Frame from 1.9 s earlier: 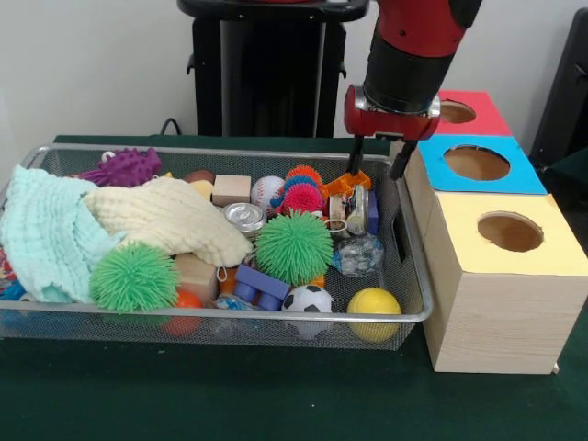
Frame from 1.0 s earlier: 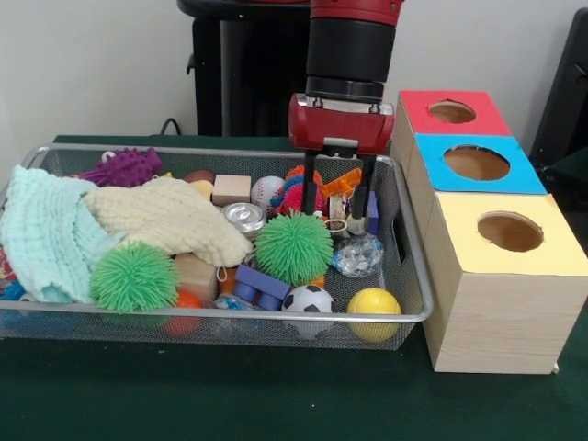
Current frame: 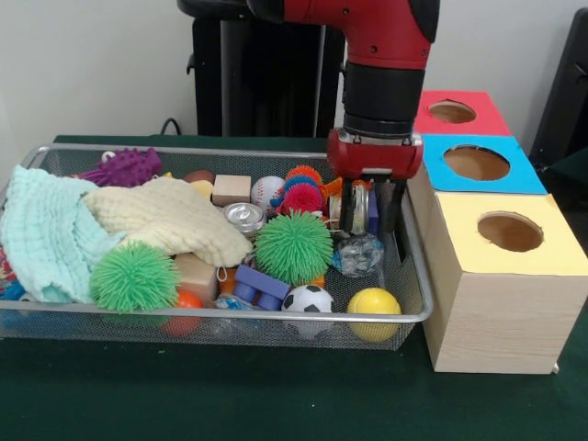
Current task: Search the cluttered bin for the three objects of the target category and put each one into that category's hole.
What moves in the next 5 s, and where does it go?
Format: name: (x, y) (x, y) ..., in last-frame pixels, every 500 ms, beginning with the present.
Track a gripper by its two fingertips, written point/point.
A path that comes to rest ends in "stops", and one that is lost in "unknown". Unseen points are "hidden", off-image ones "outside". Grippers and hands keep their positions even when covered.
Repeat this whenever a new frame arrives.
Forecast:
green spiky ball: (294, 247) (294, 247) (294, 247) (293, 247) (286, 245) stops
robot gripper: (345, 232)/(390, 232) (350, 240)/(393, 241) (351, 243)/(394, 244) (337, 246)/(378, 248) (317, 241)/(359, 244) (300, 226)/(347, 229) (347, 236)/(393, 232) (352, 242)/(397, 239) (354, 244)/(398, 242) (346, 242)/(391, 240) (331, 240)/(375, 238)

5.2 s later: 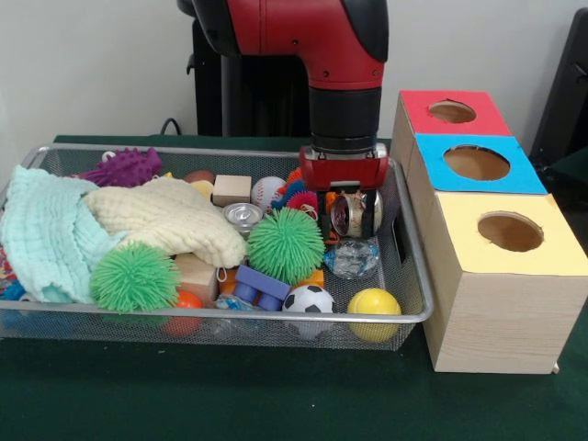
green spiky ball: (286, 245) (287, 245) (287, 245) (288, 246) (288, 246) (288, 246) (288, 246) (288, 246) (287, 246) (282, 244) (273, 243)
orange toy tiger: (324, 231) (324, 231) (324, 232) (326, 233) (327, 235) (327, 235) (327, 235) (325, 233) (323, 231) (319, 226) (309, 222)
robot gripper: (324, 240)/(367, 238) (324, 240)/(367, 239) (325, 243)/(367, 242) (329, 257)/(373, 255) (331, 271)/(375, 268) (332, 271)/(375, 268) (334, 263)/(376, 262) (331, 257)/(372, 257) (323, 256)/(364, 257) (311, 251)/(353, 252) (290, 244)/(333, 246)

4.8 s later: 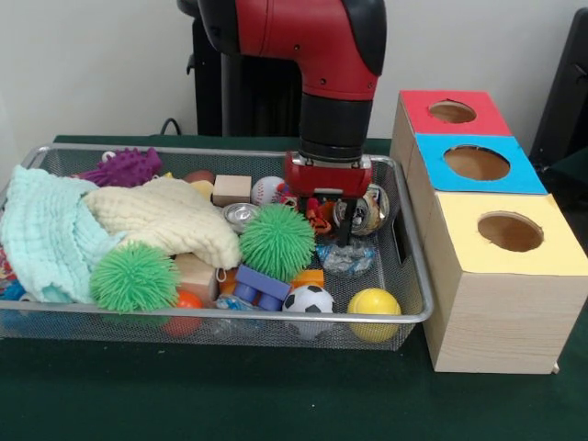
crushed clear plastic bottle: (345, 256) (345, 256) (348, 256) (356, 253) (364, 249) (363, 249) (355, 247) (353, 247) hidden hidden hidden
green spiky ball: (277, 243) (266, 244) (274, 246) (281, 247) stops
orange toy tiger: (315, 221) (299, 223) (315, 232) (326, 243) (329, 250) (328, 250) (334, 256) (333, 256) (331, 258) stops
robot gripper: (300, 243)/(343, 245) (276, 245)/(320, 246) (307, 260)/(351, 256) (336, 267)/(378, 259) (348, 266)/(388, 256) (350, 264)/(388, 255) (377, 256)/(388, 254) (372, 256)/(388, 252) (358, 253)/(388, 248) (346, 249)/(386, 244) (337, 246)/(376, 245)

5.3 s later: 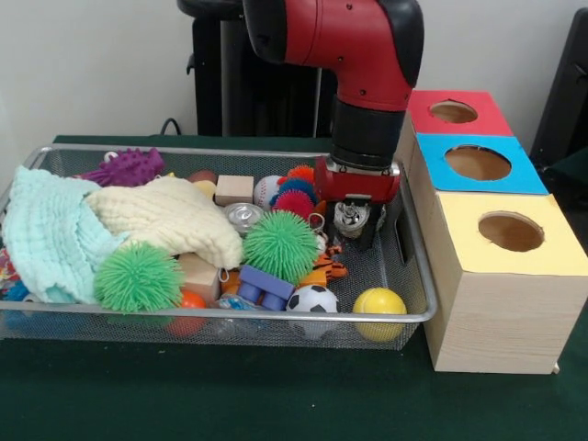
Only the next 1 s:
crushed gold drink can: (357, 216) (345, 224) (345, 230)
green spiky ball: (280, 247) (270, 248) (265, 248)
orange toy tiger: (326, 259) (315, 260) (308, 260)
robot gripper: (328, 246)/(365, 249) (302, 251)/(337, 257) (291, 253)/(325, 261)

